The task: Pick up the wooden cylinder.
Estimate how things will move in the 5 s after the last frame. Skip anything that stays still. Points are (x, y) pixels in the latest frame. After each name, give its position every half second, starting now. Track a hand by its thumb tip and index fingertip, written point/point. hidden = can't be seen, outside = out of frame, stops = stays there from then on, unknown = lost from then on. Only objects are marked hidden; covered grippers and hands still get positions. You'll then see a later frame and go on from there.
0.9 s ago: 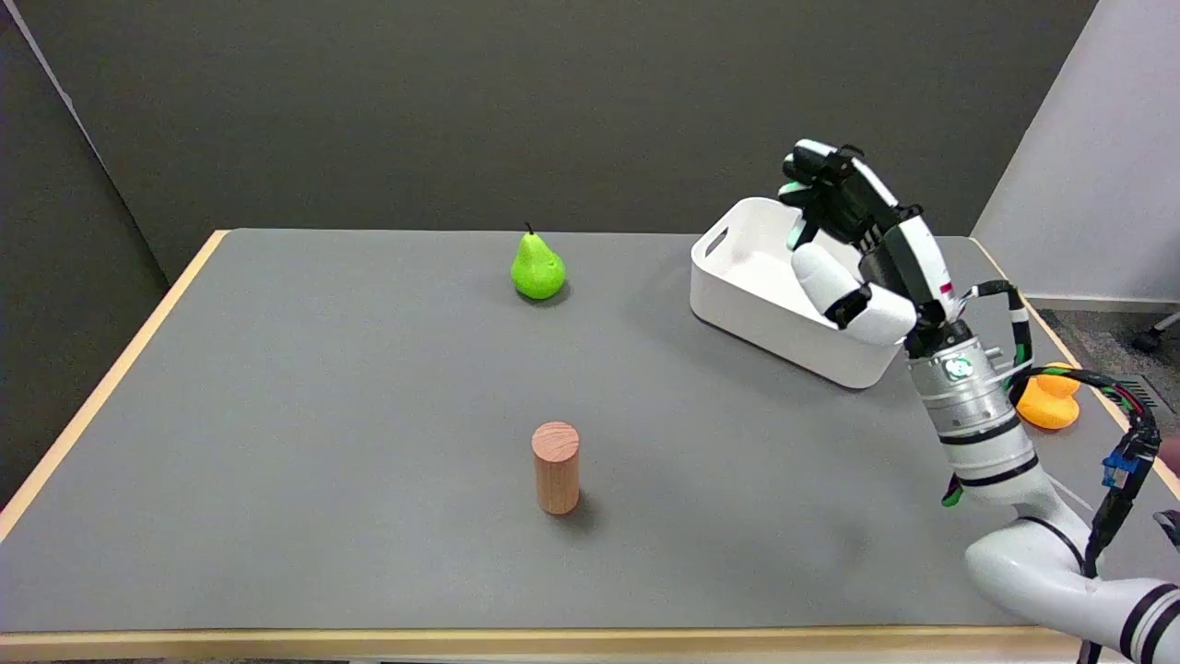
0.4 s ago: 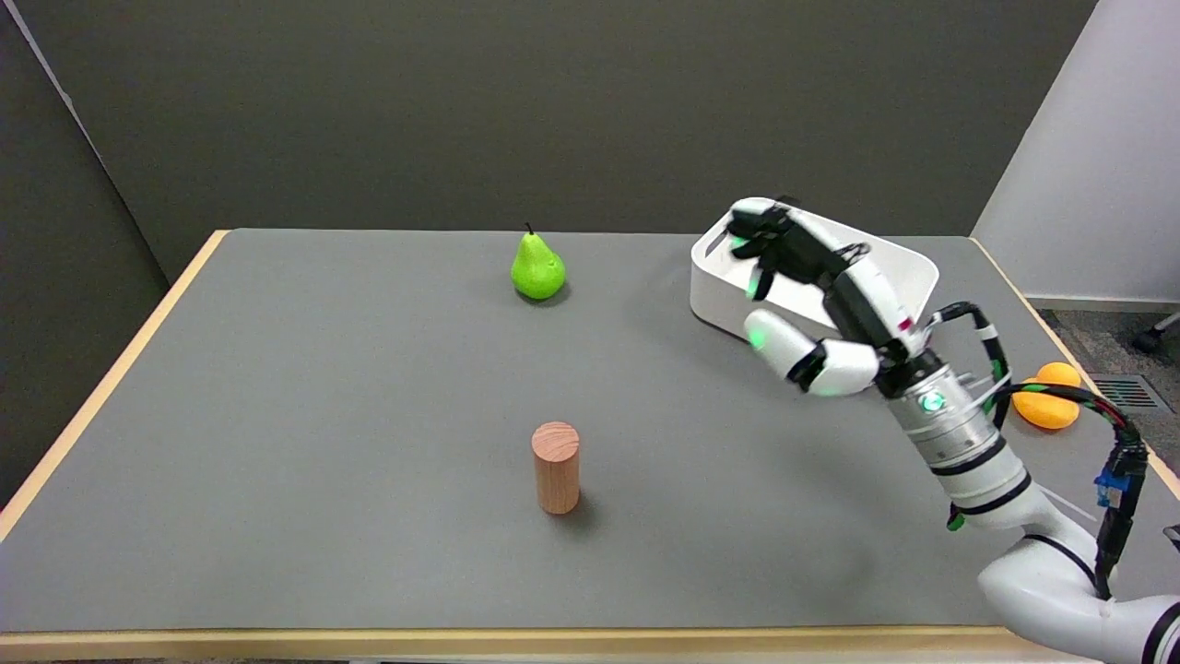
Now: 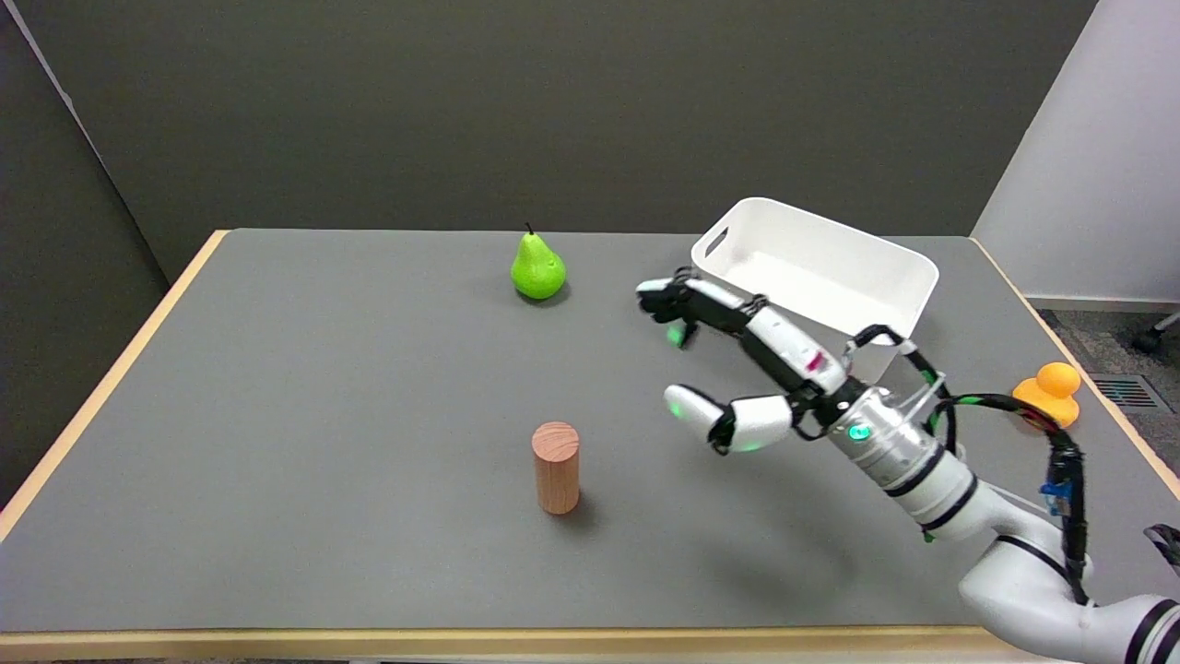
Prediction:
wooden cylinder: (557, 469) (557, 469) (557, 469) (557, 469) (557, 469) (543, 482) (557, 502) stops
white and black robot hand: (669, 393)/(640, 290) (619, 441)/(594, 332) (600, 470)/(572, 395) (581, 480)/(553, 408) (568, 480)/(542, 408) (570, 470)/(554, 429) (575, 465)/(566, 446) (573, 465)/(566, 446) (586, 487)/(546, 393) (588, 498)/(548, 404) (584, 518)/(544, 415)

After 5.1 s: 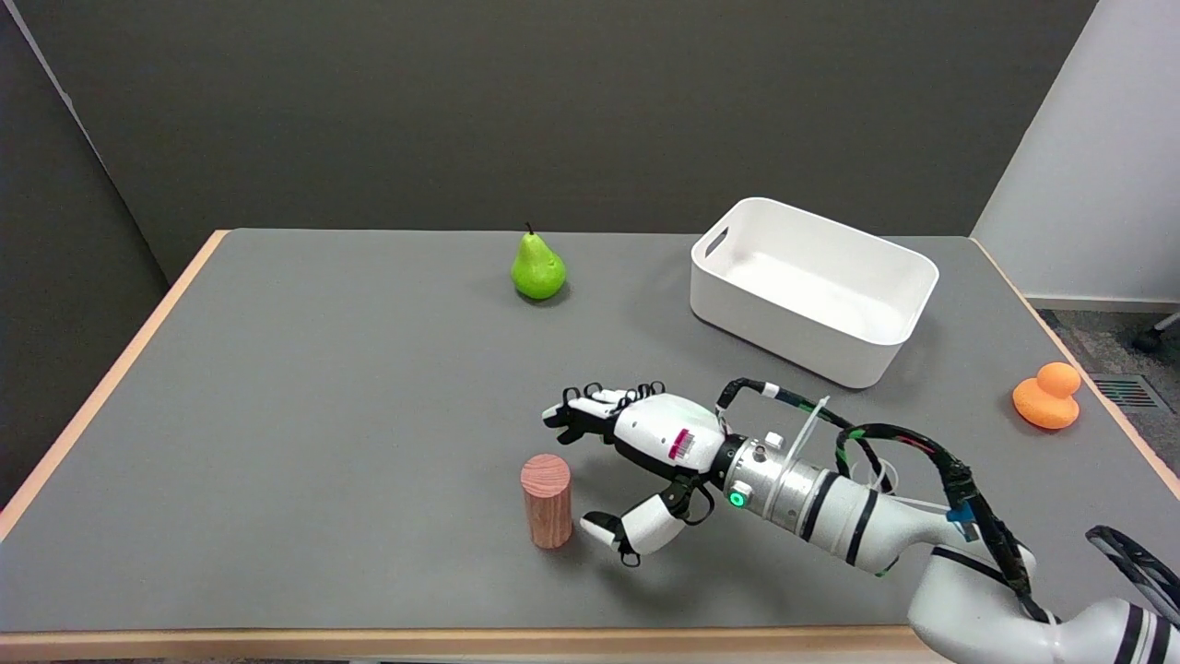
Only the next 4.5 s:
white and black robot hand: (583, 522)/(544, 417) (560, 526)/(524, 409) (538, 522)/(507, 406) (526, 514)/(501, 403) (526, 513)/(501, 410) (530, 513)/(504, 427) (534, 515)/(516, 457) (533, 517)/(521, 463) (528, 520)/(525, 460) (524, 522)/(527, 457)

